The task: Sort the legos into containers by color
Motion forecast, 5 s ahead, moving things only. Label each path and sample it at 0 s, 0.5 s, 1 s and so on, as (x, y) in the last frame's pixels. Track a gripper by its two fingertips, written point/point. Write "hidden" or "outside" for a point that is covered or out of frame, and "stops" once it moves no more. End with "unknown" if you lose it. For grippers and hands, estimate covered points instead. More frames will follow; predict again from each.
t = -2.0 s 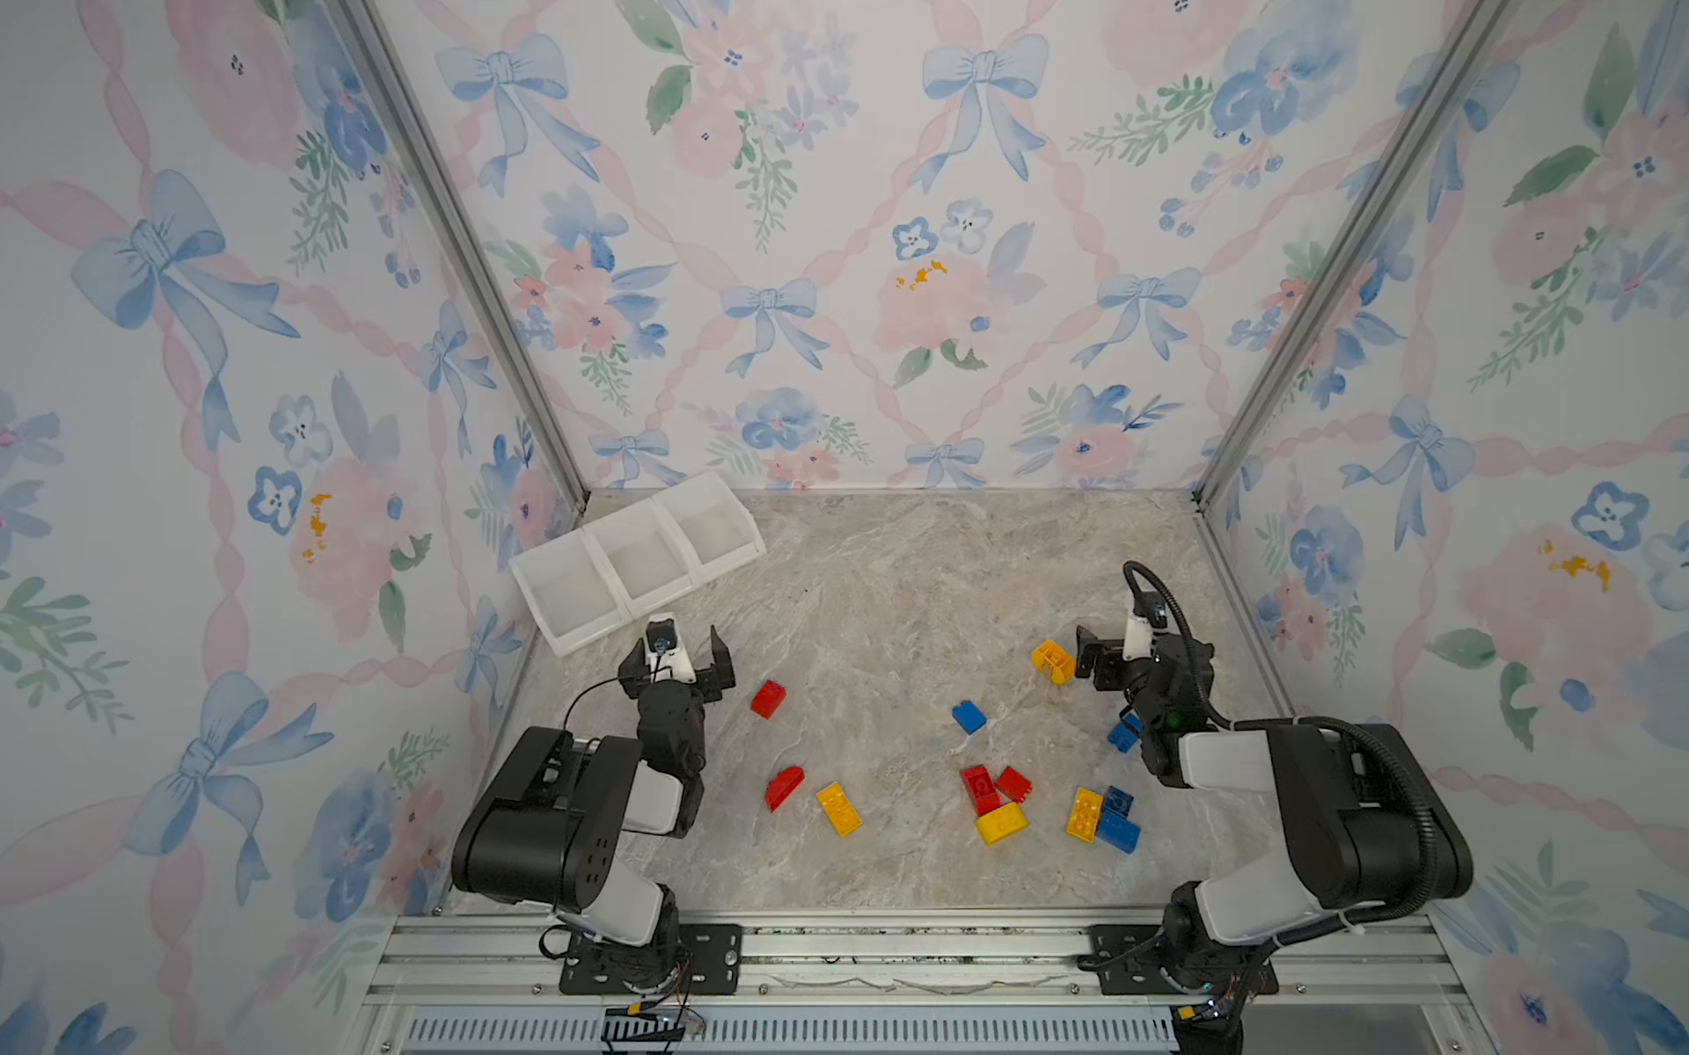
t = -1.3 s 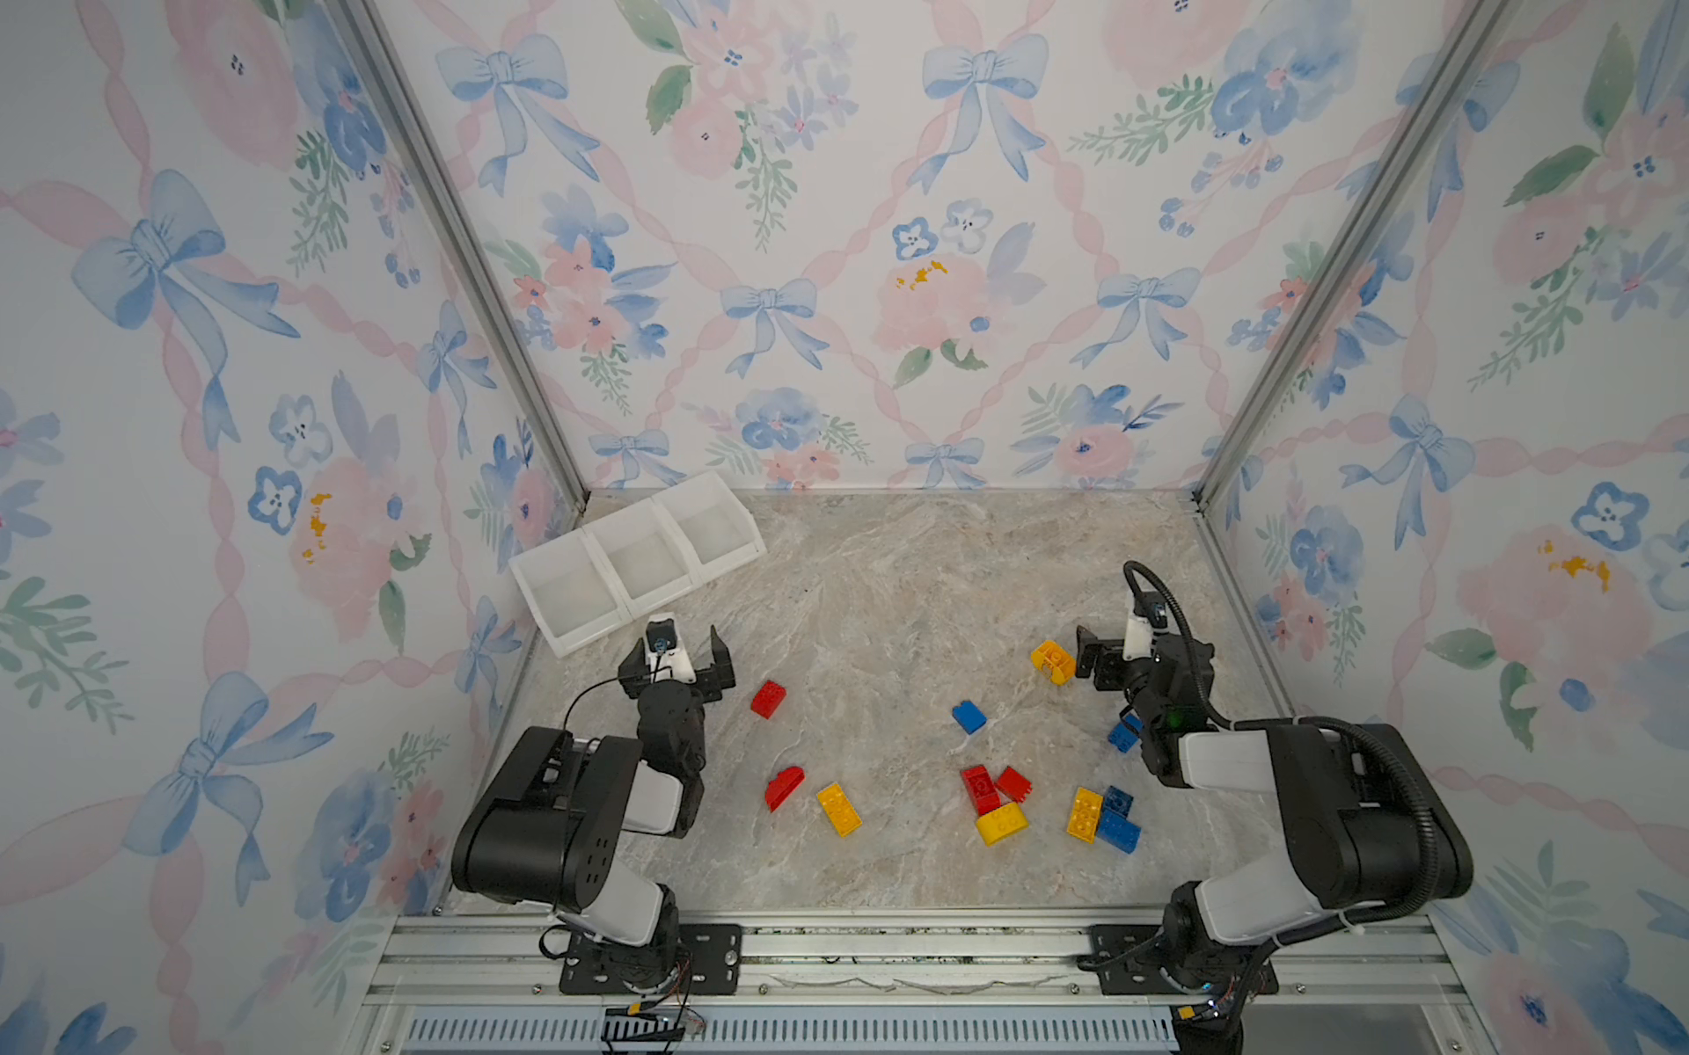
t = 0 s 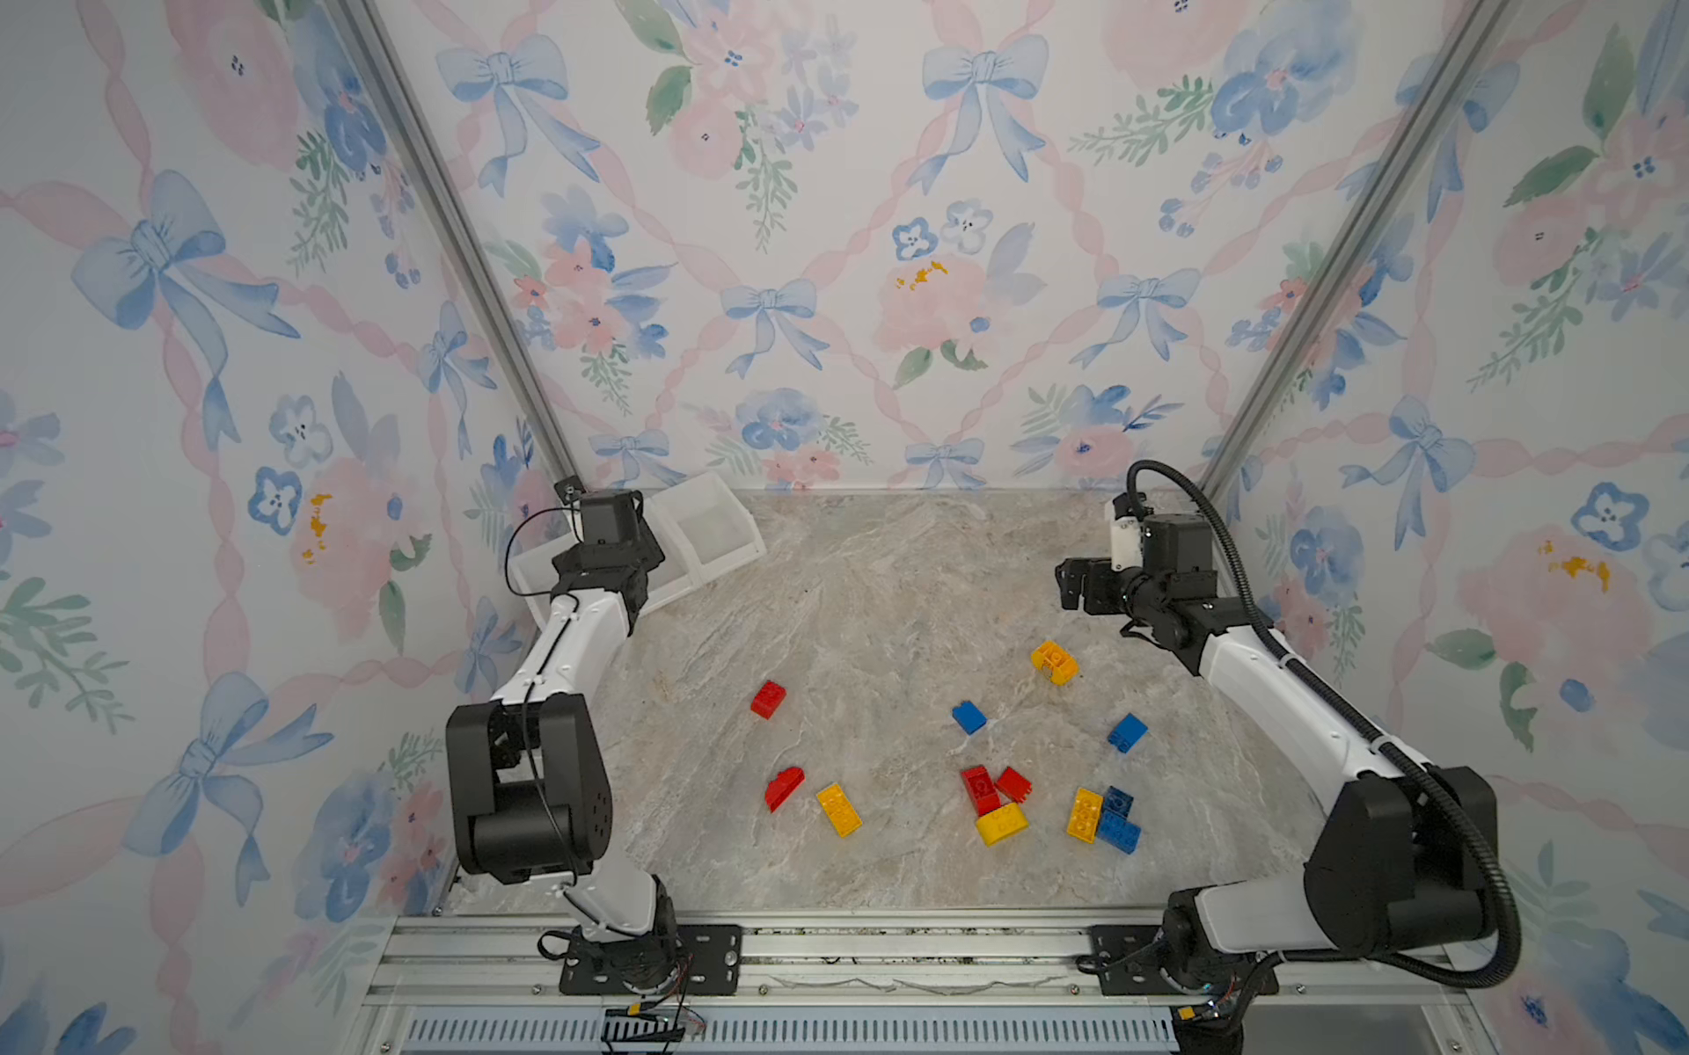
white three-compartment tray: (639, 562) (639, 562) (680, 566) (722, 570) (792, 580) (879, 609) (897, 615) stops
blue lego brick: (1127, 733) (1127, 733) (1127, 733) (1127, 733) (1127, 733) (1127, 733) (1127, 733) (1127, 733) (1127, 733) (1127, 733) (1104, 703)
robot's left gripper: (581, 562)/(633, 536) (591, 582)/(631, 561) (601, 586)/(619, 577) (644, 587)/(655, 582) (750, 596)/(761, 594) (834, 619)/(845, 619) (849, 628)/(866, 626) (843, 622)/(884, 616) (824, 597)/(874, 588) (802, 610)/(853, 598) (792, 613)/(845, 599)
robot's right gripper: (1056, 571)/(1118, 569) (1034, 585)/(1093, 581) (1030, 587)/(1090, 584) (1021, 587)/(1081, 583) (1021, 590)/(1081, 586) (1041, 598)/(1102, 596) (1056, 605)/(1118, 607) (1098, 656)/(1162, 680) (1103, 705)/(1155, 739) (1111, 722)/(1141, 745) (1111, 716)/(1129, 729)

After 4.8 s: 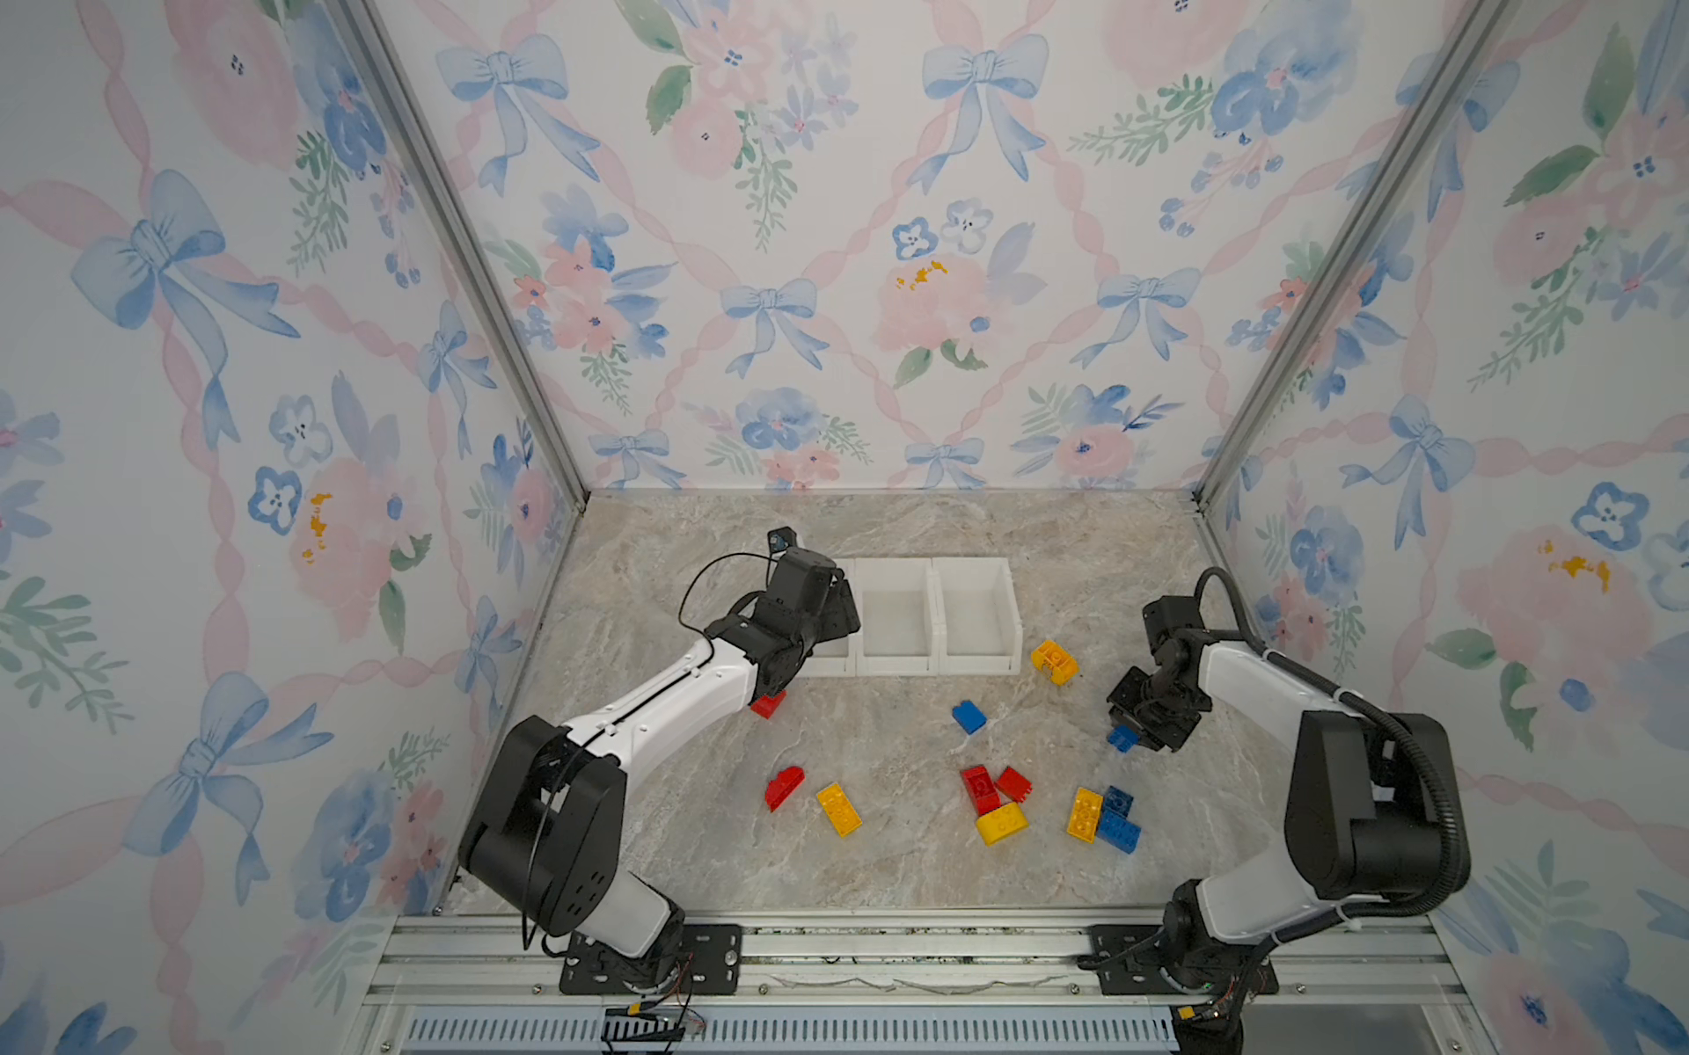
blue lego brick: (1127, 733) (1069, 657) (1004, 632) (974, 630) stops
orange-yellow stepped lego brick: (1053, 662) (1053, 662) (1053, 662) (1053, 662) (1053, 662) (1053, 662) (1053, 662) (1053, 662) (1055, 658) (1036, 630) (948, 606)
robot's left gripper: (797, 610)/(849, 597) (786, 623)/(839, 609) (779, 637)/(835, 622) (769, 644)/(826, 626) stops
robot's right gripper: (1117, 726)/(1135, 739) (1056, 645)/(1075, 654) (971, 609)/(990, 611) (960, 619)/(983, 620) (959, 613)/(994, 613) (1033, 612)/(1079, 611) (1036, 653)/(1085, 647) (1031, 666)/(1073, 660) (1043, 663)/(1062, 661) (1044, 627)/(1064, 625) (935, 600)/(954, 596)

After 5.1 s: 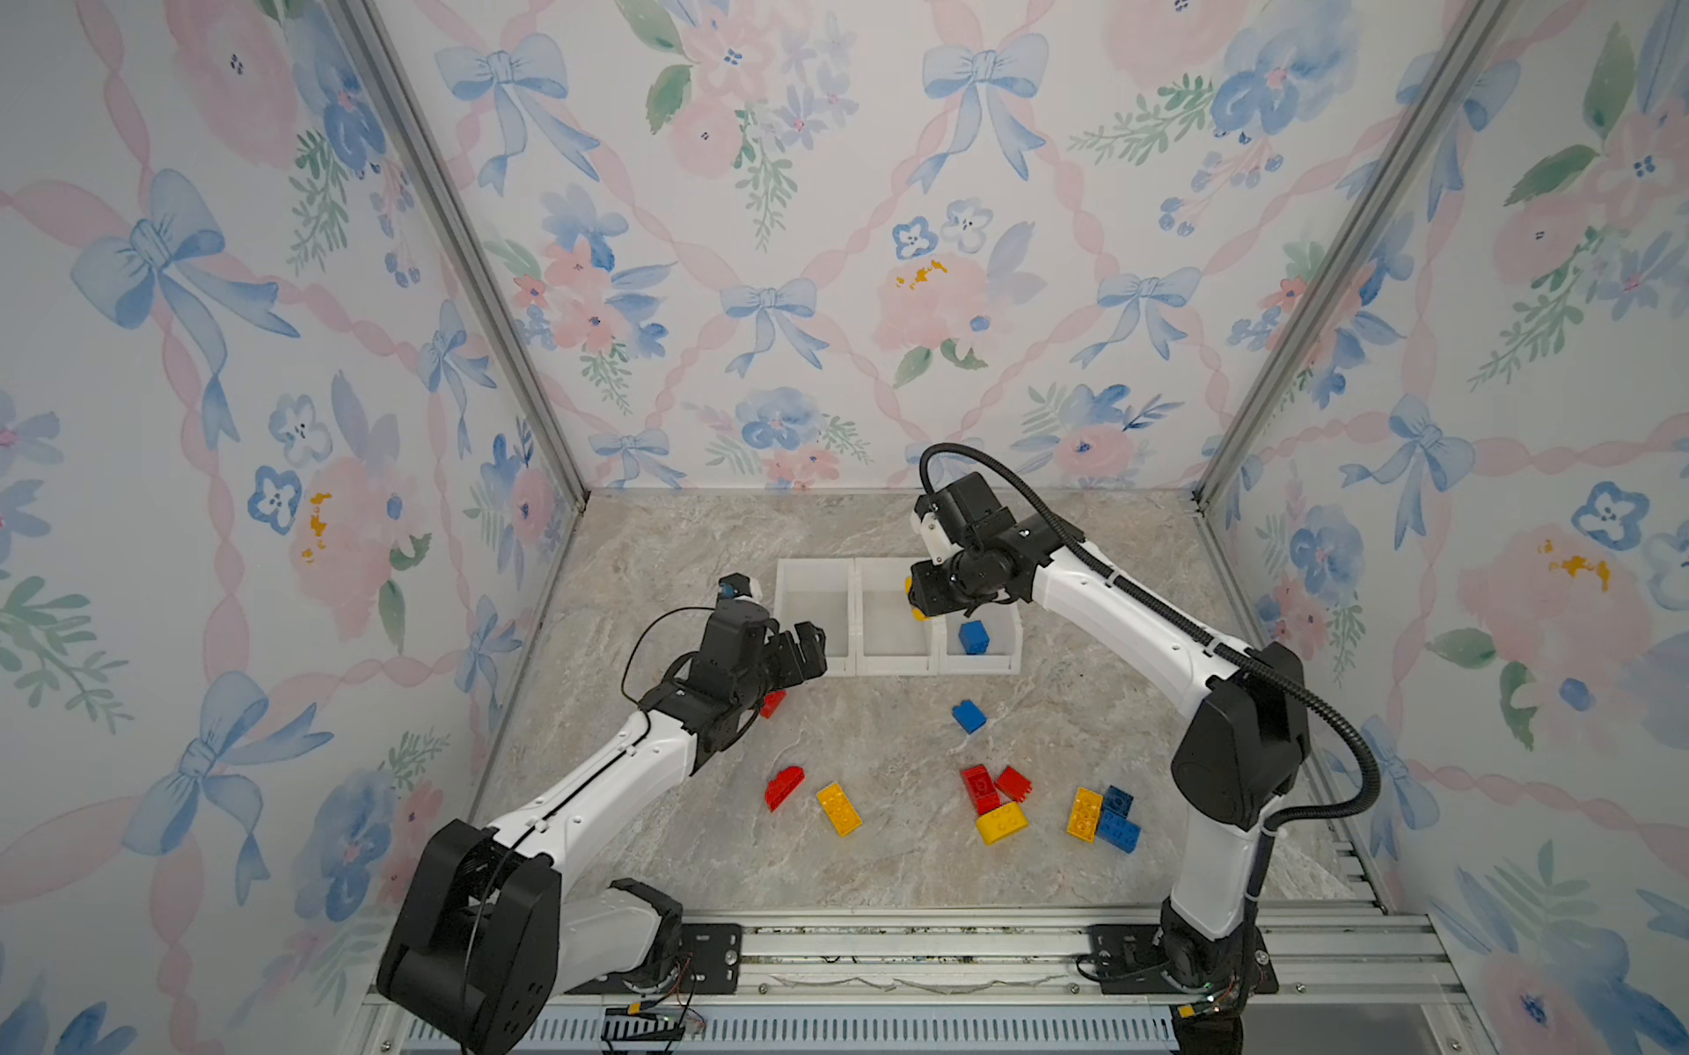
orange-yellow stepped lego brick: (918, 601) (894, 622) (884, 638) stops
robot's left gripper: (764, 653)/(822, 636) (760, 679)/(818, 666) (759, 688)/(816, 675) (752, 707)/(809, 697) (763, 754)/(815, 750) (763, 773)/(809, 770) (774, 782)/(804, 780) (784, 782)/(799, 781) (794, 731)/(808, 729) (804, 637)/(818, 637) (810, 615)/(823, 614)
robot's right gripper: (911, 600)/(930, 595) (881, 627)/(899, 623) (865, 625)/(899, 619) (874, 628)/(919, 620) (881, 650)/(935, 642) (890, 648)/(946, 641) (897, 655)/(953, 647) (905, 657)/(962, 651) (916, 662)/(974, 657) (925, 657)/(985, 654) (930, 659)/(991, 656)

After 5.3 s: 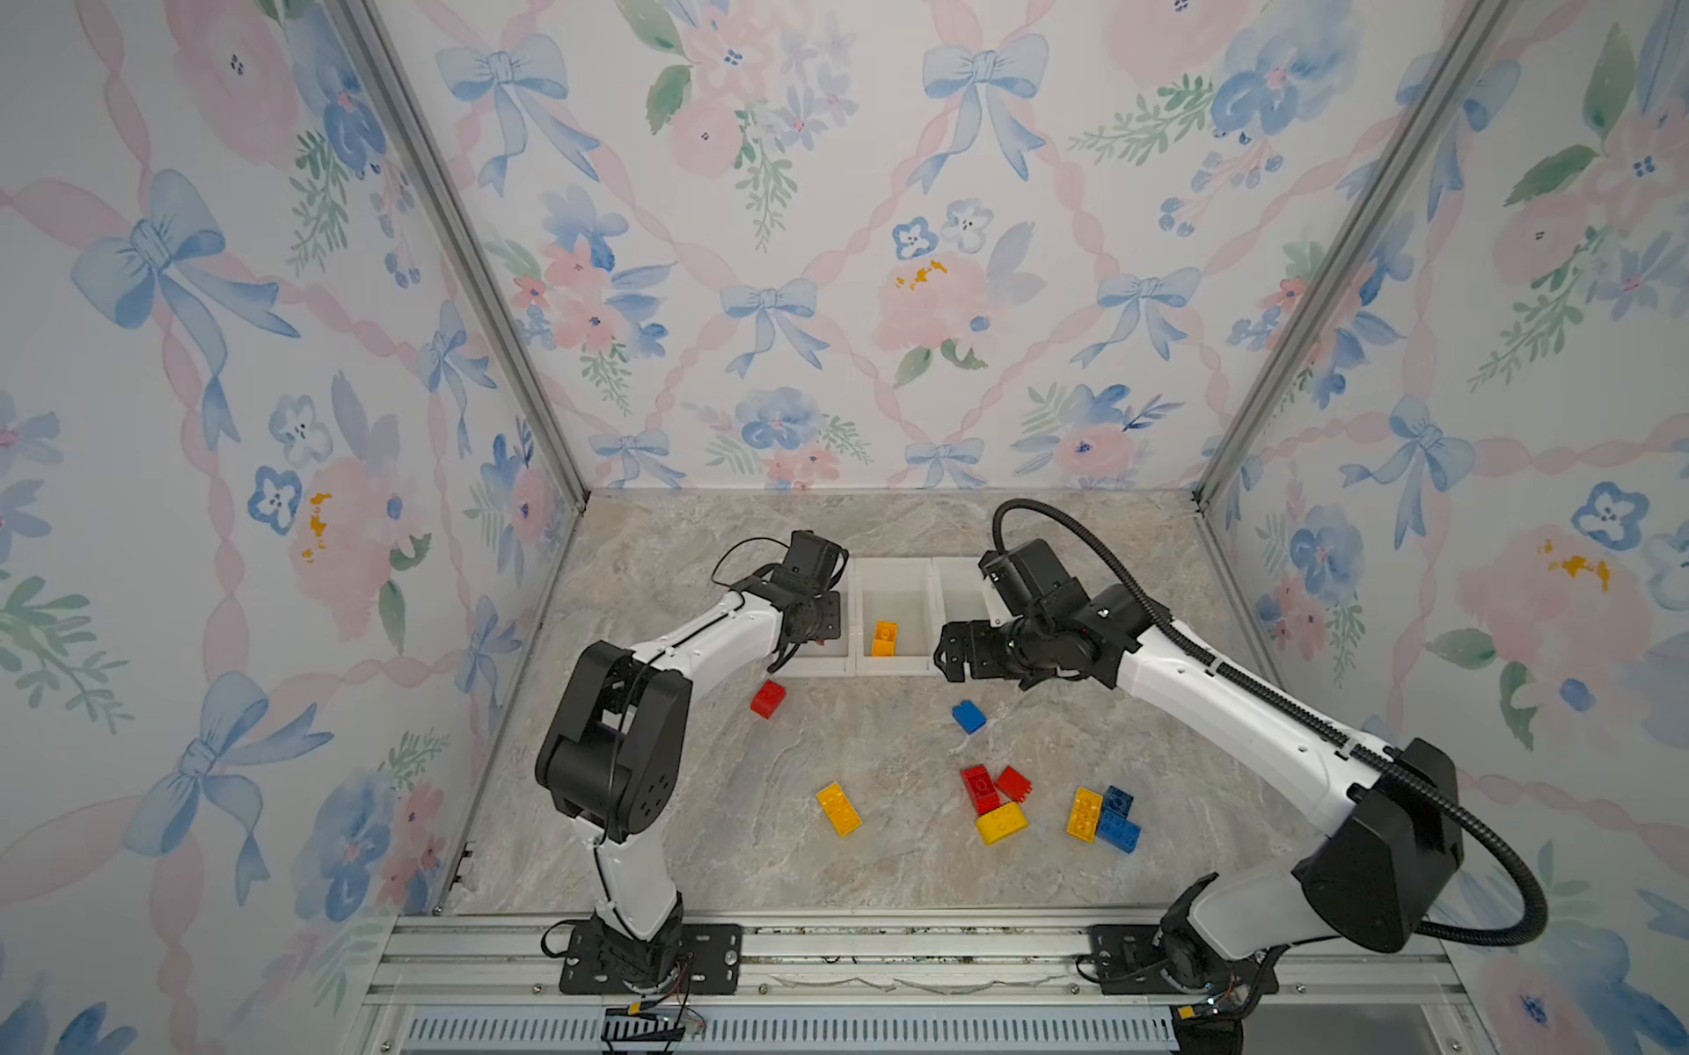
small dark blue lego brick: (1116, 802) (1116, 802) (1116, 802) (1116, 802) (1116, 802) (1116, 802) (1116, 802) (1115, 795) (1108, 768) hidden hidden
robot's left gripper: (809, 618)/(821, 618) (799, 617)/(835, 617) (798, 601)/(846, 599) (796, 613)/(851, 610) (796, 619)/(855, 614) (797, 620)/(857, 615) (797, 621)/(857, 615) (797, 621)/(857, 615) (795, 626)/(856, 620) (788, 646)/(849, 641) (777, 663)/(838, 655)
robot's right gripper: (937, 659)/(999, 657) (949, 660)/(1012, 662) (995, 695)/(1061, 713) (1059, 738)/(1121, 775) (1092, 774)/(1149, 814) (1100, 783)/(1144, 815) (1104, 792)/(1135, 815) (1110, 795)/(1131, 810) (1093, 737)/(1114, 750) (1026, 658)/(1048, 666) (972, 612)/(991, 617)

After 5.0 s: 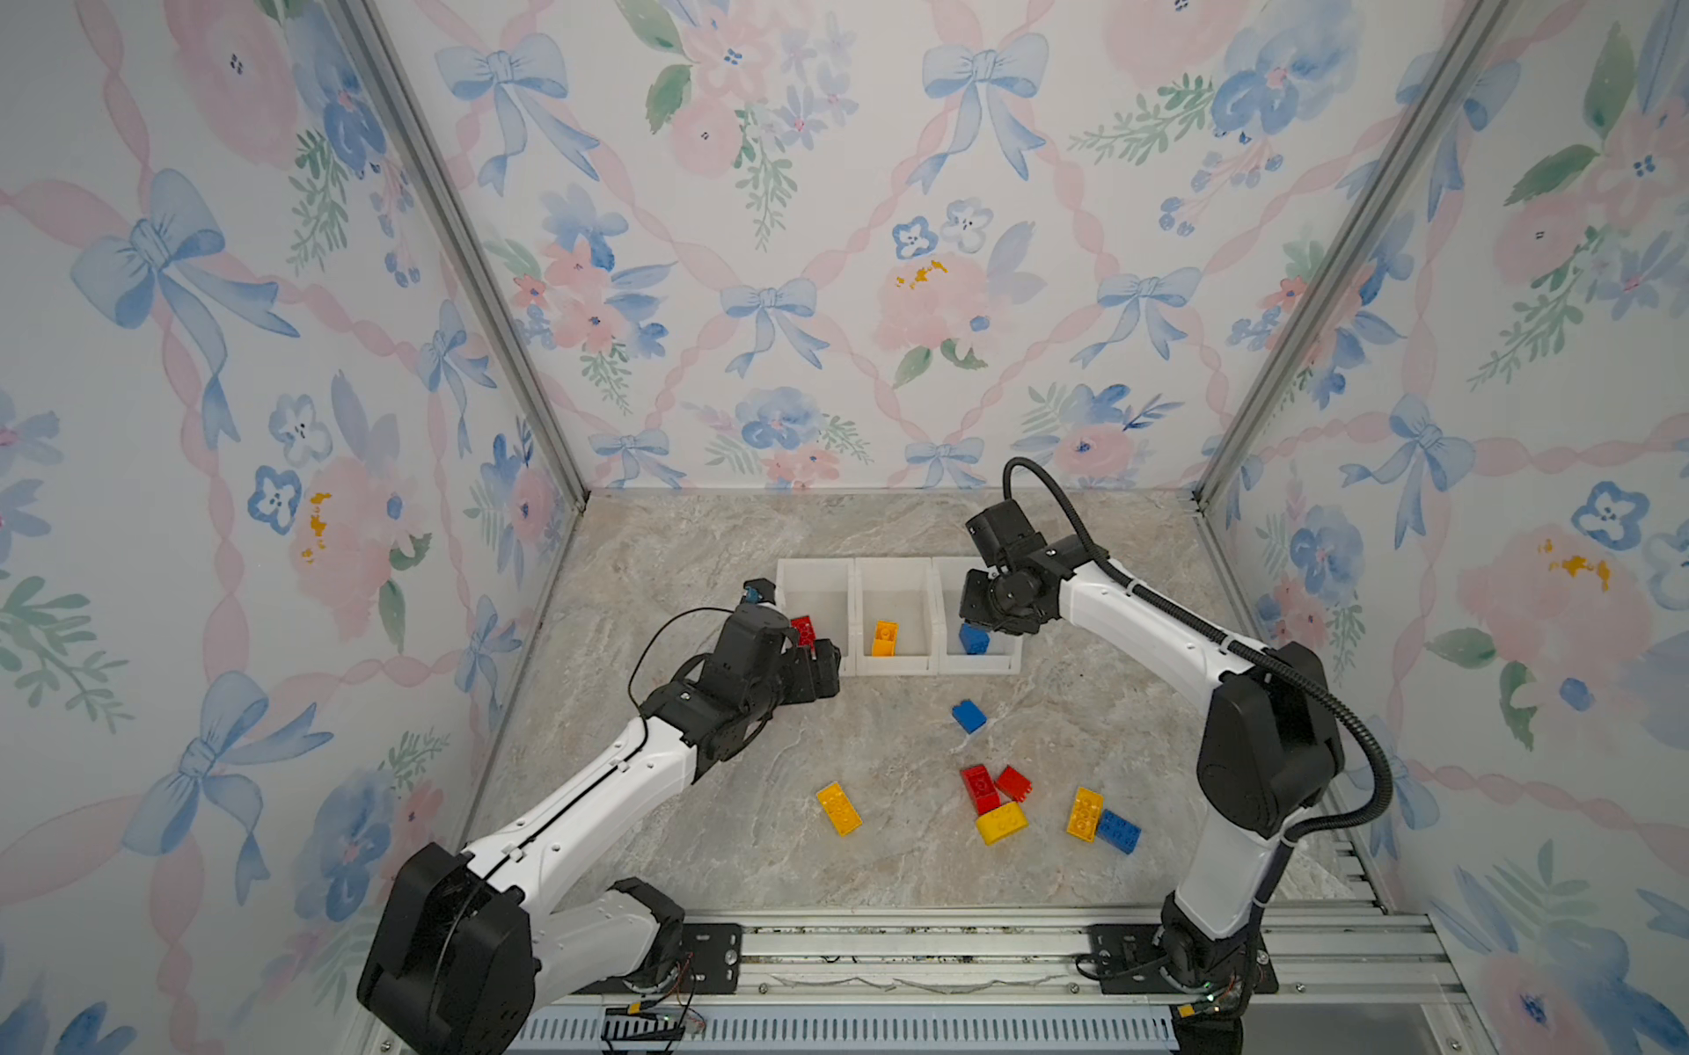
yellow studded lego brick: (1085, 815) (1085, 815) (1085, 815) (1085, 815) (1085, 815) (1085, 815) (1084, 815) (1082, 815) (1080, 815) (1070, 808) (1052, 777)
robot's right gripper: (972, 612)/(991, 617) (953, 594)/(974, 599) (943, 589)/(980, 597) (944, 600)/(992, 610) (972, 656)/(1024, 668) (1013, 723)/(1072, 741) (1044, 768)/(1105, 792) (1054, 781)/(1104, 802) (1057, 792)/(1090, 804) (1062, 794)/(1084, 802) (1045, 754)/(1067, 762)

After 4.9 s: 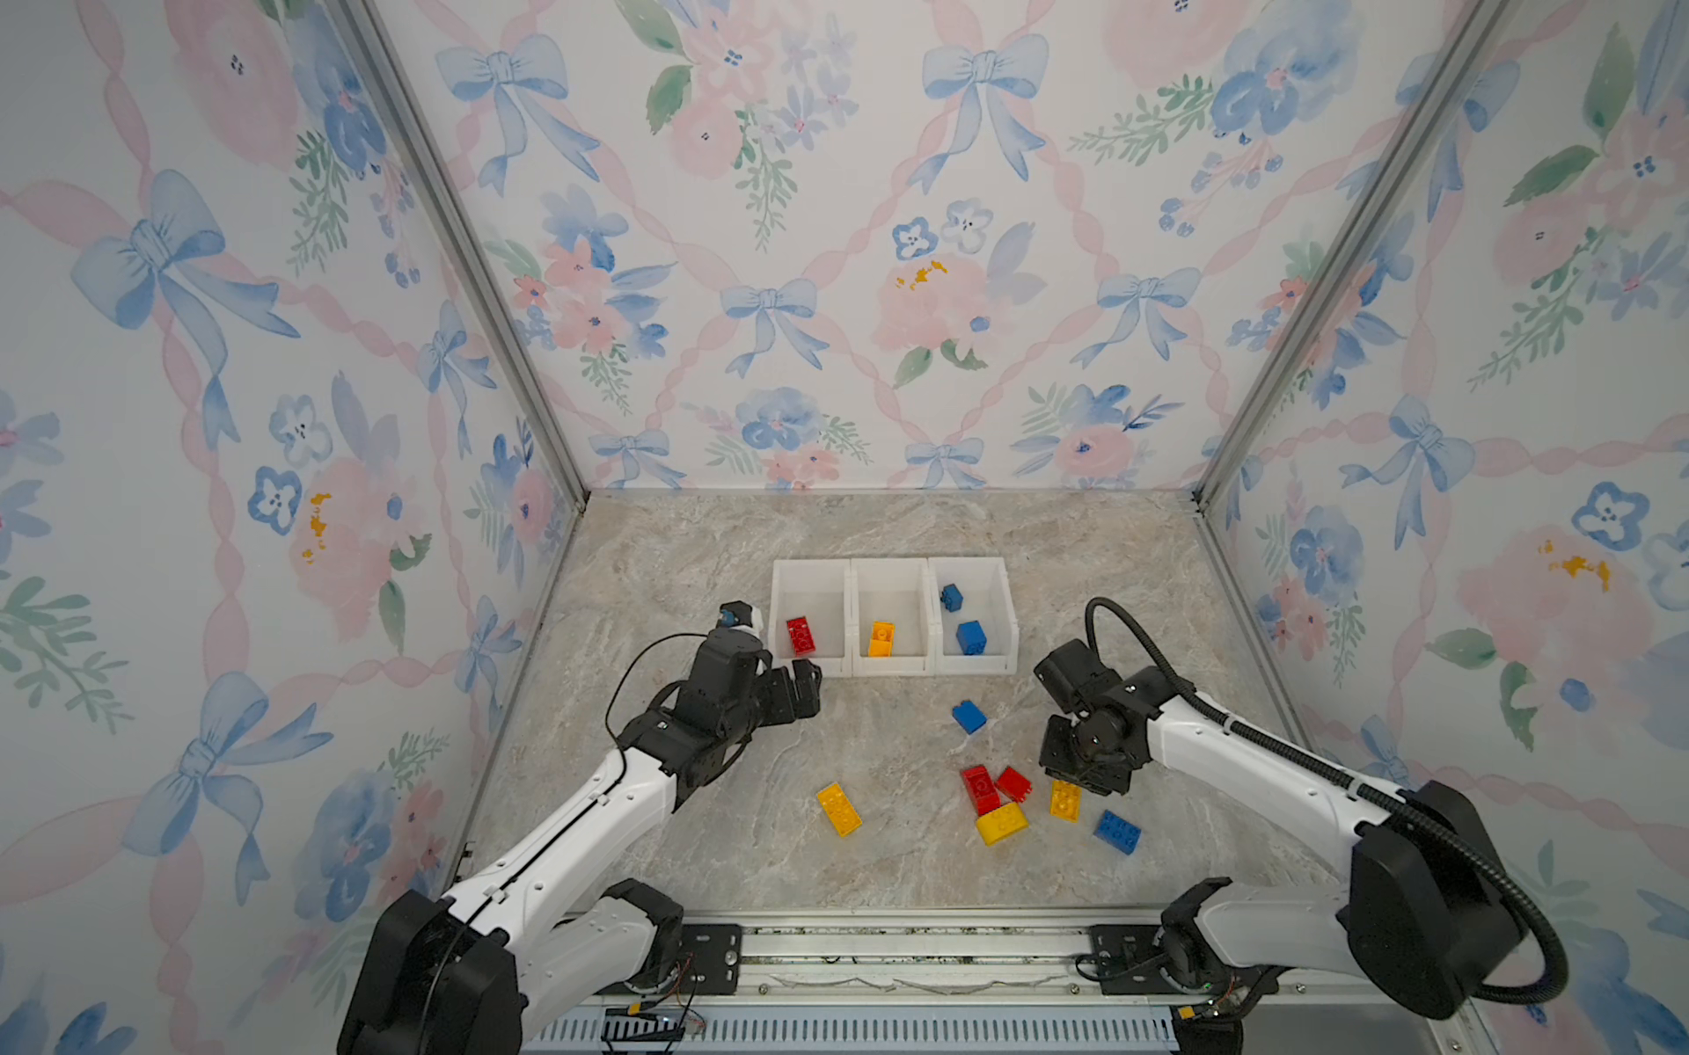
yellow studded lego brick: (1066, 794) (994, 708) (925, 645) (902, 623) (911, 628) stops
robot's left gripper: (757, 683)/(819, 673) (756, 688)/(818, 678) (753, 695)/(814, 683) (752, 695)/(812, 681) (750, 694)/(810, 679) (745, 698)/(806, 683) (740, 705)/(792, 698) (748, 686)/(787, 688) (752, 687)/(787, 691) stops
robot's right gripper: (1054, 771)/(1076, 779) (981, 681)/(1003, 686) (903, 616)/(924, 617) (883, 605)/(902, 603) (885, 608)/(918, 603) (887, 606)/(923, 601) (904, 604)/(946, 603) (920, 609)/(965, 610) stops

